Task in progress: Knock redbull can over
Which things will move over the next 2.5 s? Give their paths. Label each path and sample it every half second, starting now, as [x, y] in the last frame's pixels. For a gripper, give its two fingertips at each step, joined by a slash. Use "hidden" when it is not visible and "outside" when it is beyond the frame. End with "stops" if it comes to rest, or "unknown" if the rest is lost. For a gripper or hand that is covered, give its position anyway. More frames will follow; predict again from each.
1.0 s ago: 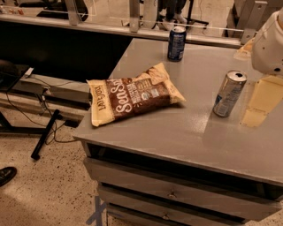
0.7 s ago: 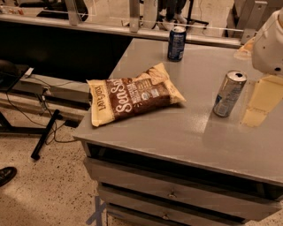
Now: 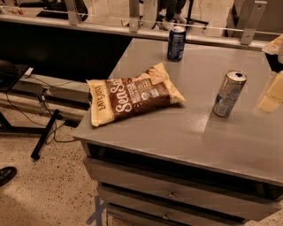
silver Red Bull can: [229, 94] [229, 94] [229, 94] [219, 88] [207, 76] [205, 75]
robot gripper with yellow fingers: [259, 114]/[264, 50] [256, 113]/[271, 58] [231, 113]/[252, 71] [210, 98]/[233, 63] [193, 83]/[218, 54] [201, 80]/[225, 48]

